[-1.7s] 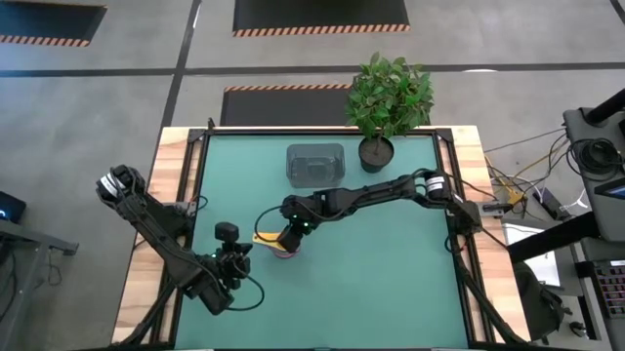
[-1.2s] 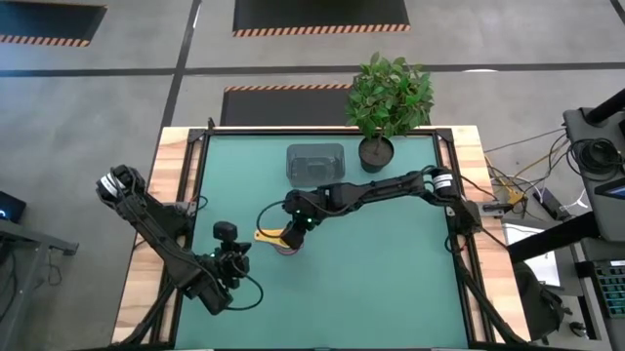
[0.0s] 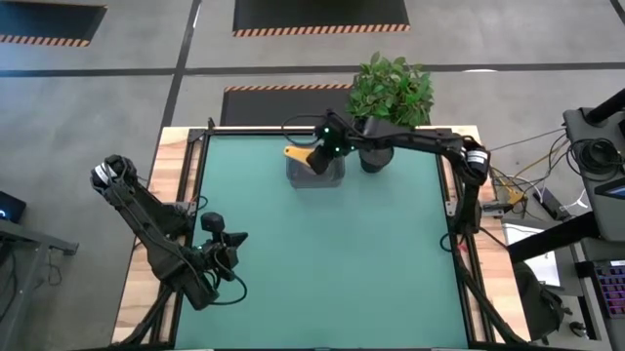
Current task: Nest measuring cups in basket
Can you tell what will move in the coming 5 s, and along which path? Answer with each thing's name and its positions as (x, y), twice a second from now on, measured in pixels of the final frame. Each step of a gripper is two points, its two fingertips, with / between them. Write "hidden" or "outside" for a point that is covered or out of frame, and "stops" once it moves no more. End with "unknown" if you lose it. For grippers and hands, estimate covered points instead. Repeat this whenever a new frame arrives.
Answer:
nested colorful measuring cups: (308, 159) (313, 160) (314, 165) (315, 166) (315, 167) stops

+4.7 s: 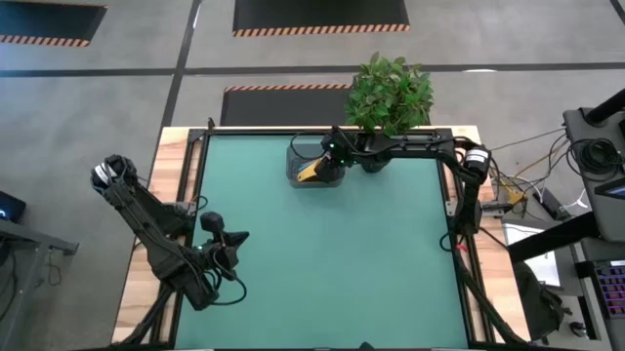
robot's left gripper: (249, 233)/(249, 233) (249, 234)/(249, 234) (249, 234)/(249, 234) (254, 231)/(254, 231) (280, 237)/(280, 237) (310, 201)/(310, 201) (317, 180)/(317, 180) (314, 176)/(314, 176) (311, 169)/(311, 169) stops
robot's right gripper: (324, 161)/(331, 154) (331, 161)/(337, 154) (330, 161)/(335, 155) (322, 190)/(322, 188) (334, 212)/(334, 212) (350, 205)/(350, 205) (358, 198)/(358, 198) stops

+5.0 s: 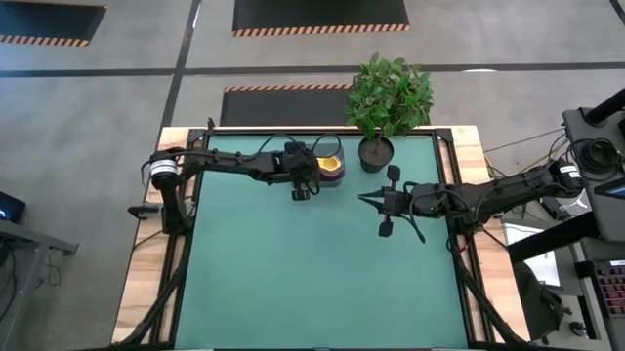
robot's left gripper: (309, 170)/(309, 170) (309, 172)/(309, 172) (300, 188)/(300, 188) (294, 190)/(294, 190) (277, 199)/(277, 199) (260, 199)/(260, 199) (244, 195)/(244, 195) (240, 190)/(240, 190) stops
robot's right gripper: (359, 196)/(359, 196) (359, 196)/(359, 196) (360, 196)/(360, 196) (360, 198)/(360, 198) (375, 207)/(375, 207) (393, 206)/(393, 206) stops

